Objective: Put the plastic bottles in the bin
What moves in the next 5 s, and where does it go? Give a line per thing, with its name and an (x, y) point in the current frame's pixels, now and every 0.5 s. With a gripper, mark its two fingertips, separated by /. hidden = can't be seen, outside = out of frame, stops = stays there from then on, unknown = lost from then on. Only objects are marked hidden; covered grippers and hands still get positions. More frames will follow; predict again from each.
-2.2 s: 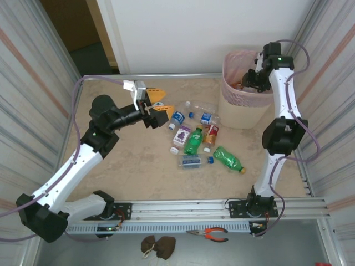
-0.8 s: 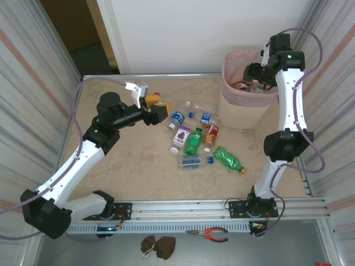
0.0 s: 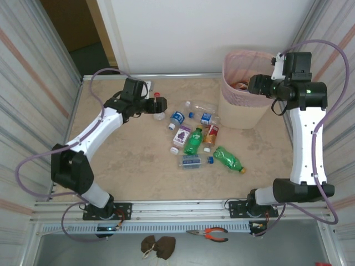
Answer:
clear bottle with red cap and label: (159, 108) (159, 108) (159, 108) (159, 108) (158, 100) (161, 87) (175, 85) (186, 93) (192, 97) (194, 98) (224, 80)
robot's left gripper: (150, 105)/(165, 105) (153, 106)/(167, 105) (153, 113)/(167, 113) (154, 118)/(165, 118) (152, 113)/(162, 113) (158, 101)/(167, 102) (175, 98)/(179, 105) (189, 107)/(189, 117) (191, 110)/(192, 120) (191, 108)/(192, 121) (188, 105)/(191, 120)
robot's right gripper: (253, 84)/(270, 88) (253, 88)/(271, 92) (254, 89)/(272, 93) (254, 90)/(272, 93) (248, 89)/(265, 93) (230, 84)/(245, 84) (211, 83)/(222, 75) (203, 73)/(210, 65) (198, 76)/(201, 71) (199, 76)/(201, 73) (230, 56)/(234, 55)

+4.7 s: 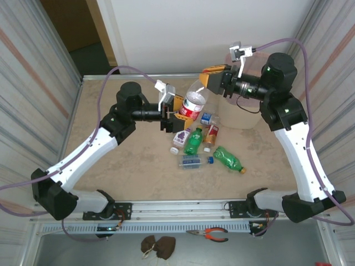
clear bottle with red cap and label: (195, 98) (243, 68) (265, 75) (263, 83) (256, 86) (252, 87) (245, 87) stops
robot's left gripper: (191, 106)/(193, 121) (187, 105)/(189, 121) (184, 104)/(188, 119) (183, 105)/(187, 119) (177, 106)/(182, 121) (173, 107)/(180, 122) (170, 113)/(180, 123) (168, 115)/(179, 122) (169, 123)/(178, 127) (169, 124)/(177, 127) (170, 127)/(176, 130)
robot's right gripper: (201, 75)/(204, 72) (256, 44)/(261, 46) (275, 47)/(281, 49) (262, 71)/(268, 71) (253, 77)/(261, 78) (248, 81)/(261, 82) (252, 68)/(267, 69) (255, 72)/(272, 73) (258, 85)/(275, 87) (258, 87)/(275, 89) (259, 88)/(276, 90)

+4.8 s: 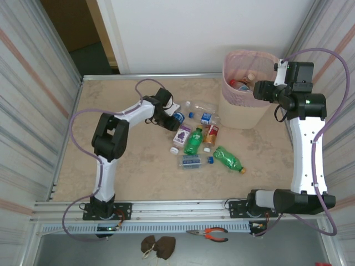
blue-label bottle with white cap: (179, 116) (179, 116) (178, 109) (182, 94) (189, 87) (197, 96) (197, 95) (198, 94) (212, 86) (236, 73) (255, 63)
robot's left gripper: (170, 126)/(177, 129) (171, 128)/(175, 130) (168, 123)/(172, 125) (174, 110)/(178, 112) (184, 105)/(186, 110) (193, 113)/(193, 120) (194, 113)/(194, 120) (194, 112)/(194, 120) (190, 106)/(192, 122) (186, 108)/(189, 125) (185, 109)/(188, 126)
robot's right gripper: (258, 88)/(276, 90) (259, 88)/(276, 90) (255, 89)/(272, 90) (236, 80)/(251, 80) (218, 77)/(231, 69) (206, 86)/(214, 68) (199, 86)/(205, 71) (198, 84)/(202, 74) (203, 78)/(209, 69) (254, 43)/(263, 47) (270, 49)/(274, 60)

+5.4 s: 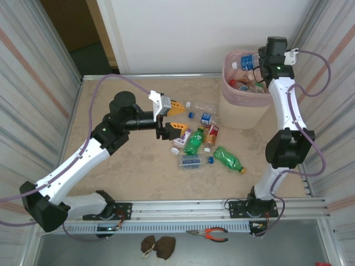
blue-label bottle with white cap: (251, 62) (247, 69) (243, 76) (243, 77) stops
robot's left gripper: (185, 111)/(188, 127) (185, 113)/(188, 128) (181, 112)/(186, 128) (180, 112)/(185, 127) (182, 113)/(187, 127) (182, 113)/(187, 127) (182, 114)/(189, 125) (179, 122)/(187, 129) (175, 140)/(183, 145) (172, 150)/(180, 155) (171, 151)/(177, 155)
robot's right gripper: (266, 51)/(268, 63) (257, 62)/(259, 75) (259, 61)/(263, 78) (276, 51)/(282, 70) (254, 44)/(260, 58) (249, 54)/(255, 67) (257, 43)/(267, 58) (265, 64)/(276, 79) (264, 77)/(276, 91) stops

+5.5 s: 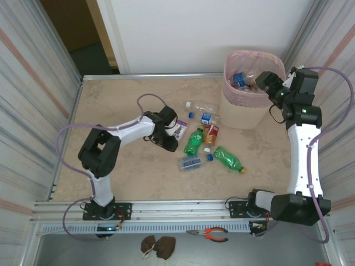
square bottle with purple grape label: (177, 132) (181, 108) (182, 98) (180, 101) (181, 103) (183, 103) (209, 79) (232, 64) (238, 73) (240, 81) (237, 83)
robot's left gripper: (168, 146)/(174, 149) (176, 125)/(181, 128) (182, 113)/(184, 121) (184, 121)/(182, 131) (185, 123)/(183, 133) (186, 121)/(183, 134) (179, 116)/(179, 135) stops
robot's right gripper: (260, 78)/(272, 90) (233, 78)/(243, 81) (206, 106)/(211, 87) (187, 118)/(186, 93) (181, 113)/(181, 95) (182, 112)/(182, 96) (199, 88)/(206, 76) (240, 48)/(252, 48) (249, 56)/(261, 61) (234, 74)/(244, 79) (229, 80)/(239, 86)

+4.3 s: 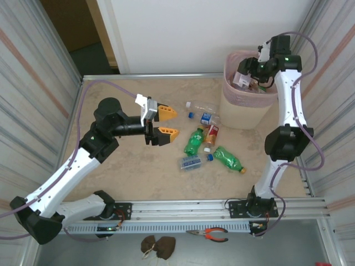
bluish water bottle with blue cap: (195, 161) (195, 161) (195, 161) (195, 161) (195, 161) (195, 161) (195, 161) (196, 162) (196, 163) (201, 143) (186, 110)
robot's left gripper: (177, 115)/(179, 132) (177, 116)/(179, 132) (177, 116)/(179, 132) (178, 120)/(182, 133) (189, 137)/(192, 150) (188, 153)/(191, 168) (183, 158)/(186, 172) (181, 160)/(184, 171) (182, 161)/(184, 171) (187, 146)/(191, 155) (183, 120)/(186, 127)
robot's right gripper: (239, 70)/(249, 75) (230, 81)/(239, 86) (228, 80)/(241, 86) (235, 72)/(249, 78) (242, 67)/(258, 73) (247, 74)/(263, 80) (247, 75)/(263, 81) (247, 76)/(263, 82) (248, 76)/(264, 82) (249, 75)/(264, 79) (240, 74)/(254, 71)

